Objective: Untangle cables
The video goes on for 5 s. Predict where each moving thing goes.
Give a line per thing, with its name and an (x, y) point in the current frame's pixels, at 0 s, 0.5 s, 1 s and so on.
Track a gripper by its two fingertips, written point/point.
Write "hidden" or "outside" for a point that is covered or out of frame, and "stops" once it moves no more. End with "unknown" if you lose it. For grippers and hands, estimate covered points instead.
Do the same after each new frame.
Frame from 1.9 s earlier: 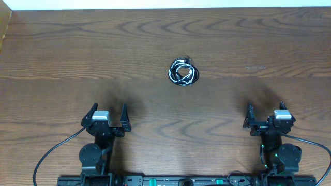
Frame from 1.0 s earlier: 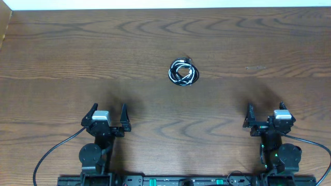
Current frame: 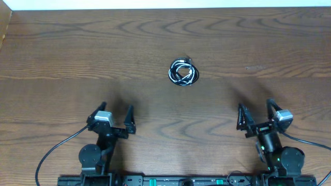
white cable: (183, 73) (183, 73) (183, 73) (183, 73) (183, 73) (183, 73) (180, 74) (183, 67) (190, 78) (184, 76) (177, 103)
black cable: (184, 72) (184, 72) (184, 72) (184, 72) (184, 72) (184, 72) (183, 73) (187, 61) (191, 70) (175, 68) (162, 89)
thin black cable: (184, 72) (184, 72) (184, 72) (184, 72) (184, 72) (184, 72) (183, 72) (187, 66) (192, 81) (174, 77) (156, 101)
robot's left gripper: (106, 102)/(132, 106) (101, 94)/(132, 106) (97, 81)/(128, 87) (122, 79)/(144, 76) (127, 91)/(148, 83) (128, 92)/(148, 84) (128, 90)/(148, 82) (126, 90)/(147, 82) (126, 90)/(147, 82) (127, 93)/(147, 80) (139, 87)/(157, 71)
robot's right gripper: (240, 104)/(265, 99) (249, 104)/(277, 93) (245, 81)/(276, 73) (206, 67)/(223, 62) (185, 71)/(206, 61) (183, 71)/(193, 66) (187, 68)/(187, 68) (181, 43)/(181, 43) (192, 32)/(192, 32) (176, 37)/(176, 37) (164, 47)/(164, 47)

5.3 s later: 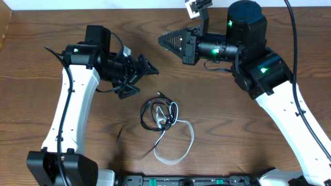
white cable: (173, 133) (165, 135) (165, 135) (167, 117) (168, 98) (195, 49) (191, 41) (196, 36) (201, 31) (191, 39) (165, 59)
black cable: (158, 113) (156, 117) (156, 117) (155, 112) (155, 108) (170, 76) (178, 72) (189, 78) (200, 85) (207, 89) (207, 89)
thin black cable: (148, 129) (144, 136) (144, 136) (146, 133) (148, 129) (194, 85) (203, 83) (209, 90) (216, 98) (220, 102) (220, 102)
robot's left gripper: (140, 87)/(158, 71) (119, 93)/(142, 80) (107, 95)/(129, 80) (102, 98)/(124, 82) (102, 98)/(124, 82) (102, 98)/(124, 82) (102, 98)/(124, 83) (102, 98)/(124, 82) (102, 98)/(124, 82) (102, 98)/(124, 82) (101, 97)/(122, 80)
robot's right gripper: (160, 40)/(160, 40) (178, 60)/(188, 58) (158, 101)/(175, 96) (166, 115)/(166, 115) (178, 46)/(178, 46) (221, 4)/(221, 4) outside outside outside outside (157, 33)/(157, 33)

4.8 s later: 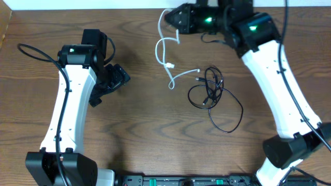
white cable: (171, 54) (157, 66) (159, 78) (160, 85) stops
robot's left gripper: (102, 98)/(124, 82) (99, 97)/(119, 79) (99, 98)/(119, 80) (112, 101)/(135, 85) (125, 95)/(148, 82) (143, 92)/(165, 79) (158, 90)/(171, 81) (159, 89)/(170, 81) (159, 85)/(169, 78) (153, 81)/(163, 74) (163, 86)/(173, 80)
robot's right gripper: (166, 19)/(166, 19) (141, 43)/(141, 43) (143, 60)/(156, 55) (162, 62)/(187, 54) (221, 44)/(249, 44) (265, 42)/(294, 50) stops

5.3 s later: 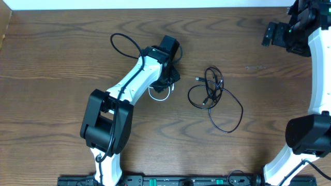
white cable: (160, 85) (160, 85) (160, 85) (158, 84) (158, 64) (156, 36) hidden hidden hidden hidden (10, 87)
robot's left gripper: (163, 86)/(173, 80) (162, 85)/(171, 80) (163, 85)/(167, 82) (164, 81)/(165, 80) (160, 49)/(161, 49) (157, 24)/(158, 24) outside (25, 22)/(26, 21) outside (9, 62)/(26, 54) (24, 28)/(39, 16)

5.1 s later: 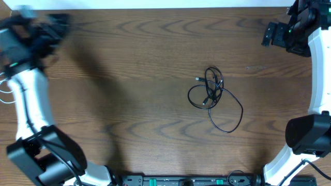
black cable: (207, 89) (207, 89) (207, 89) (207, 89) (207, 89) (207, 89) (203, 83) (198, 77) (208, 71) (200, 66) (193, 62)
thin black cable: (220, 102) (220, 102) (220, 102) (220, 102) (220, 102) (220, 102) (217, 96) (212, 88) (217, 87) (212, 98) (212, 99)
robot's left gripper: (55, 28)/(66, 16) (175, 69)/(193, 66) (194, 79)/(213, 80) (200, 77)/(218, 78) (198, 79)/(215, 74) (204, 81)/(212, 79) (207, 81)/(208, 80) (215, 55)/(216, 55) (223, 36)/(224, 36) (213, 21)/(214, 21) (208, 24)/(209, 25)

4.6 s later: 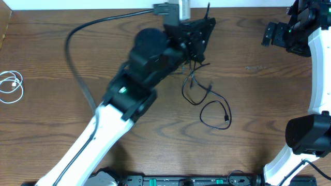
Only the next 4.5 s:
black cable: (197, 65) (192, 61) (187, 65) (182, 75) (179, 82) (178, 87) (178, 88) (177, 88) (171, 89) (164, 90)
thin black cable: (211, 101) (212, 98) (211, 97) (210, 97) (210, 98) (210, 99) (210, 99) (211, 99) (217, 100) (223, 101)
robot's left gripper: (211, 18)/(212, 19) (210, 14)/(211, 14) (190, 39)/(191, 39) (169, 53)/(170, 54) (151, 69)/(152, 69) (155, 70)/(156, 71) (155, 71)/(156, 72) (155, 71)/(156, 71) (139, 72)/(140, 72) (126, 64)/(127, 63)
robot's right gripper: (264, 42)/(293, 50) (264, 42)/(293, 50) (264, 42)/(293, 50) (264, 42)/(293, 50) (260, 44)/(287, 54) (209, 54)/(231, 61) (194, 74)/(213, 70) (201, 82)/(201, 82) (208, 80)/(208, 80) (244, 73)/(244, 73)

